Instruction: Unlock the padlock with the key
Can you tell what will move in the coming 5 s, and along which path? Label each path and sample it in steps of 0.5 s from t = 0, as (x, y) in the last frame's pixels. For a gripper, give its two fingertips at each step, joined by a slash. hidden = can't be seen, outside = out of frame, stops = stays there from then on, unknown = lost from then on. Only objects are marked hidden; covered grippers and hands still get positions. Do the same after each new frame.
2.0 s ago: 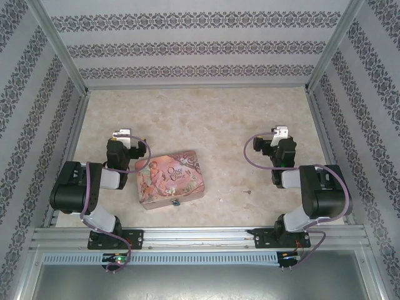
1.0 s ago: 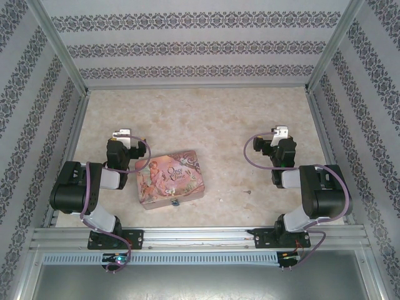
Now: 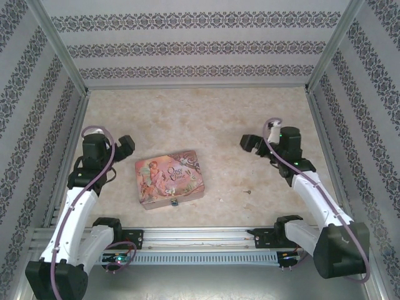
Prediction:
pink illustrated tin box: (170, 179) (170, 179) (174, 176) (185, 160) (196, 150) (200, 148) stops
small blue padlock: (176, 202) (176, 202) (179, 201) (183, 182) (187, 169) (190, 167) stops
robot's left gripper: (107, 150)/(128, 140) (131, 185)/(146, 171) (144, 182)/(158, 169) (158, 154)/(175, 144) (171, 136)/(187, 127) (171, 131)/(187, 124) (153, 131)/(171, 125) (149, 130)/(168, 124) (148, 130)/(167, 125) (148, 130)/(167, 125) (151, 124)/(169, 119)
robot's right gripper: (242, 138)/(258, 143) (200, 177)/(217, 178) (188, 172)/(204, 175) (199, 159)/(214, 164) (206, 156)/(221, 162) (218, 154)/(235, 159) (246, 180)/(255, 182) (247, 188)/(254, 189) (248, 191)/(253, 192) (250, 192)/(250, 192) (245, 176)/(245, 176)

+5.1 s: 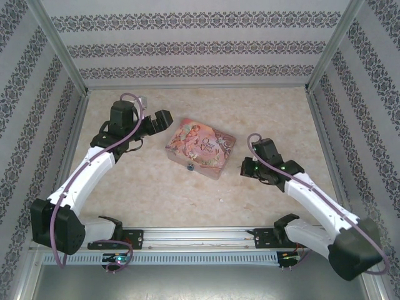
small metal key: hidden (229, 137) (223, 134) (216, 132) (212, 130) (211, 130) (211, 131) hidden hidden (209, 126) (211, 128)
robot's left gripper: (154, 124)/(171, 117) (181, 133)/(191, 121) (199, 141)/(200, 123) (208, 139)/(207, 121) (211, 136)/(209, 122) (209, 131)/(208, 123) (209, 128)/(208, 127) (206, 126)/(206, 126) (203, 115)/(203, 115) (208, 121)/(208, 121) (211, 124)/(211, 124)
robot's right gripper: (244, 167)/(244, 167) (234, 144)/(234, 144) (224, 133)/(224, 133) (217, 133)/(217, 133) (213, 133)/(213, 133) (214, 133)/(214, 133) (214, 133)/(214, 133) (214, 142)/(224, 133) (229, 137)/(239, 132) (216, 136)/(218, 136) (208, 137)/(209, 136)

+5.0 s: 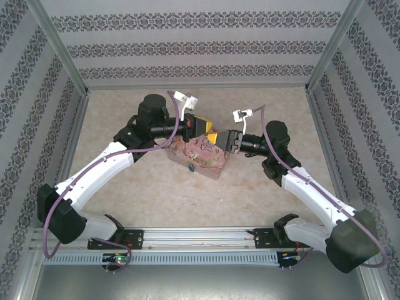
small metal key: (211, 128) (210, 130) (209, 131) (207, 141) (208, 151) stops
robot's left gripper: (211, 124)/(211, 124) (211, 124)/(211, 124) (210, 123)/(211, 123) (176, 128)/(189, 133) (166, 164)/(181, 165) (175, 165)/(187, 167) (179, 170)/(190, 172) (183, 168)/(193, 170) (184, 166)/(193, 167) (188, 167)/(195, 167) (189, 166)/(194, 166)
robot's right gripper: (208, 137)/(209, 136) (205, 136)/(206, 136) (206, 135)/(206, 135) (209, 142)/(209, 142) (210, 154)/(210, 154) stops

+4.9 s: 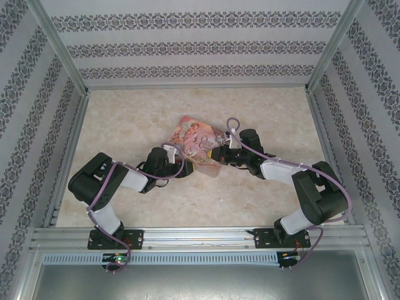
pink illustrated tin box: (199, 146) (199, 146) (199, 146) (201, 145) (202, 144) (204, 142) (204, 140) stops
small metal key: (208, 153) (208, 153) (208, 153) (209, 152) (211, 157) (207, 167) (206, 168) (203, 169) (202, 168) (201, 165) (200, 163)
robot's right gripper: (209, 155)/(209, 155) (209, 155)/(209, 155) (209, 155)/(209, 155) (211, 153)/(211, 153) (214, 159)/(214, 159) (207, 171)/(207, 171) (208, 171)/(208, 171) (205, 173)/(205, 173) (204, 171)/(204, 171) (203, 168)/(203, 168) (202, 167)/(202, 167)

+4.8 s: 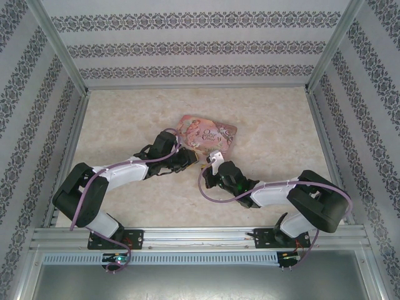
robot's left gripper: (195, 162)/(197, 160) (195, 161)/(197, 160) (195, 160)/(197, 159) (195, 156)/(197, 154) (194, 157)/(196, 155) (196, 163)/(200, 160) (194, 163)/(200, 159) (175, 165)/(181, 160) (177, 166)/(182, 160) (183, 163)/(187, 157) (186, 165)/(189, 159)
robot's right gripper: (203, 167)/(203, 167) (202, 166)/(202, 166) (201, 165)/(201, 165) (198, 158)/(198, 158) (198, 159)/(198, 159) (201, 166)/(201, 166) (200, 168)/(200, 168) (199, 169)/(199, 169) (197, 168)/(197, 168) stops

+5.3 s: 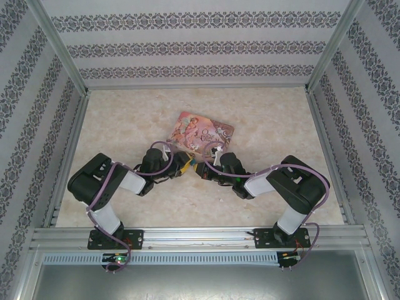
pink illustrated tin box: (201, 137) (201, 137) (201, 136) (200, 139) (198, 141) (197, 143) stops
small blue padlock: (193, 162) (193, 160) (194, 159) hidden hidden hidden hidden hidden hidden (188, 166) (189, 169)
small metal key: (194, 165) (194, 164) (197, 164) hidden hidden hidden hidden hidden hidden hidden (191, 174)
robot's left gripper: (189, 163)/(191, 158) (194, 161)/(195, 159) (194, 159)/(195, 158) (192, 157)/(193, 156) (189, 161)/(190, 159) (188, 164)/(189, 163) (188, 164)/(189, 163) (187, 164)/(188, 162) (187, 164)/(188, 162) (186, 165)/(186, 164) (184, 172)/(187, 165)
robot's right gripper: (195, 167)/(195, 167) (195, 167)/(195, 167) (200, 163)/(203, 164) (210, 166)/(217, 158) (207, 174)/(211, 164) (195, 172)/(197, 164) (191, 170)/(191, 166) (190, 167)/(190, 167) (190, 167)/(190, 167) (189, 169)/(189, 169) (192, 177)/(192, 177)

